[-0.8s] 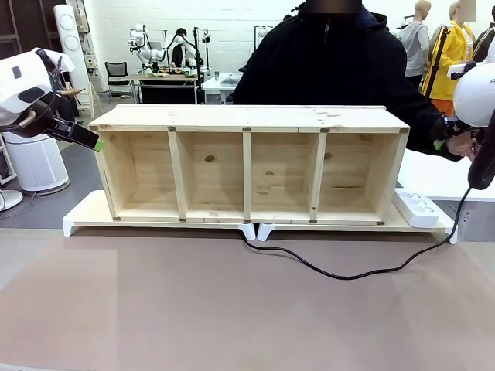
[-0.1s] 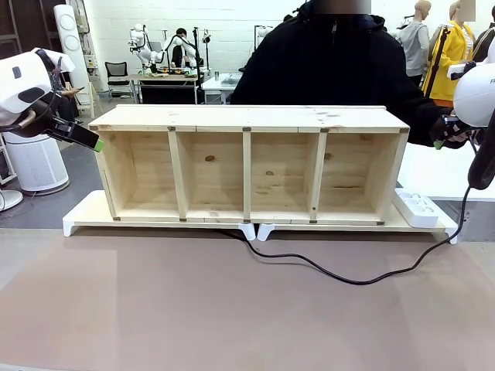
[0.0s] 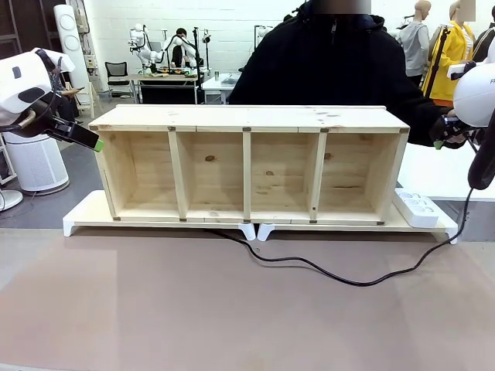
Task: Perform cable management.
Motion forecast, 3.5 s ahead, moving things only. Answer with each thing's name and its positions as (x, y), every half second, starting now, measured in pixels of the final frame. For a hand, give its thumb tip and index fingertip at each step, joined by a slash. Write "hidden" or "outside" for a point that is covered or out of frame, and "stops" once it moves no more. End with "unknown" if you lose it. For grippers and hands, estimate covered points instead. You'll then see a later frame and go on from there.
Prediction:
black power cable with plug: (393, 274) (402, 281) (379, 294) stops
human hand: (458, 134)/(464, 138) (424, 150)/(431, 158) (401, 189)/(412, 195) (398, 188)/(410, 196) (398, 185)/(411, 196) (408, 189)/(413, 193) outside outside

